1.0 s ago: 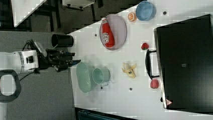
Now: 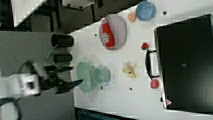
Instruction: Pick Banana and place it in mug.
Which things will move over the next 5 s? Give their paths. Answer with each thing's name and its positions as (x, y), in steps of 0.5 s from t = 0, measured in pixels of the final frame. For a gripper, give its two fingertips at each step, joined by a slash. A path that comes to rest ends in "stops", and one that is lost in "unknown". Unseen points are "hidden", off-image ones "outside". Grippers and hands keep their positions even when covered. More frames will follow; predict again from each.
peeled toy banana: (129, 71) (129, 71) (129, 71) (129, 71) (130, 70) (129, 68) (119, 71) (107, 74) (90, 74) (80, 76) (86, 79)
black robot gripper: (83, 80)/(74, 68) (103, 77)/(93, 68) (122, 74)/(113, 68) (134, 72)/(125, 68) (134, 70)/(127, 68) (133, 68)/(129, 67) (123, 71)/(118, 69) (111, 74)/(107, 72) (94, 72)/(90, 71) (84, 74)/(80, 73) (89, 80)/(85, 78)

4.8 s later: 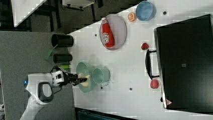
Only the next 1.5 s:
peeled toy banana: (84, 80) (89, 79) (95, 77) (98, 77)
black robot gripper: (87, 79)/(84, 78) (91, 80)/(86, 76) (94, 81)/(89, 75) (97, 82)/(90, 74)

